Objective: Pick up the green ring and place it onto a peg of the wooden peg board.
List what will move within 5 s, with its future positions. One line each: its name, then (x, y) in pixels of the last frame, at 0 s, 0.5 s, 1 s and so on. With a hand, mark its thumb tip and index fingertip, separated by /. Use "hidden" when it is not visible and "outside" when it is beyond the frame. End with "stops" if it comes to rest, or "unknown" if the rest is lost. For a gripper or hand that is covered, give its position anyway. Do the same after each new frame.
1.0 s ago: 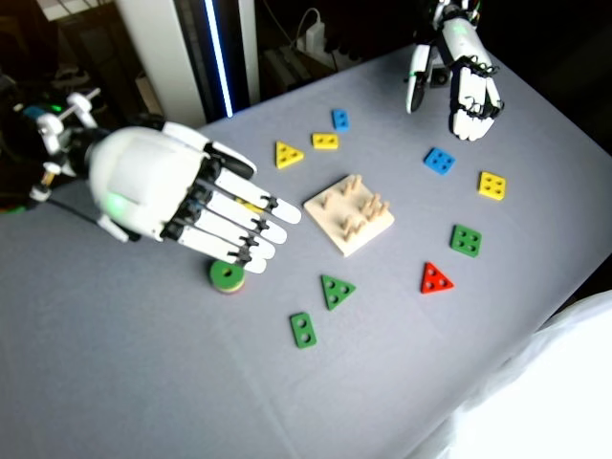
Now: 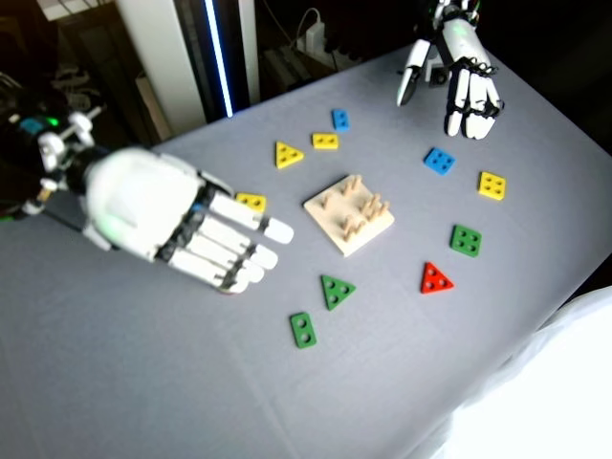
left robot hand: (231, 200)/(291, 236) (210, 231)/(271, 272) (207, 247)/(265, 278) (208, 258)/(252, 279) (212, 257)/(249, 276) (242, 237)/(279, 249) (296, 198)/(333, 200) (320, 184)/(353, 182) (316, 187)/(349, 184) (308, 190)/(340, 187) (304, 191)/(336, 189)

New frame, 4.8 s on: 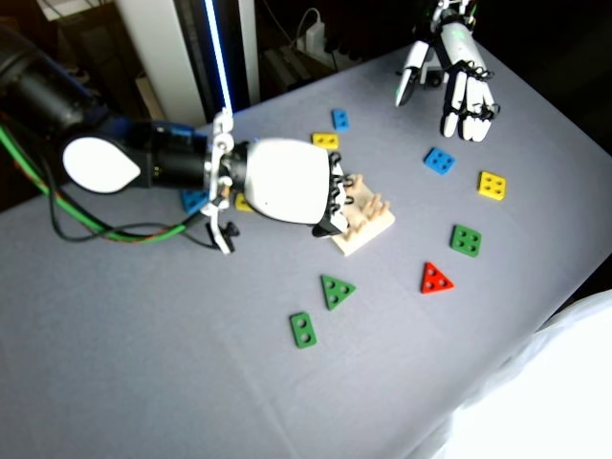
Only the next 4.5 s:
wooden peg board: (349, 214) (349, 214) (349, 214) (349, 214) (349, 214) (351, 210) (353, 207) (357, 206) stops
left robot hand: (304, 191)/(336, 189) (305, 190)/(337, 188) (308, 188)/(339, 186) (310, 186)/(342, 183) (313, 185)/(345, 181) (317, 186)/(349, 182) (321, 187)/(353, 183) (321, 180)/(367, 172) (309, 171)/(375, 168) (280, 147)/(360, 148)
right robot hand: (398, 104)/(447, 135) (399, 104)/(447, 135) (399, 105)/(447, 135) (399, 105)/(448, 135) (400, 105)/(449, 135) (400, 106)/(449, 135) (400, 106)/(449, 136) (400, 106)/(449, 136) (401, 103)/(453, 133) (410, 86)/(484, 117)

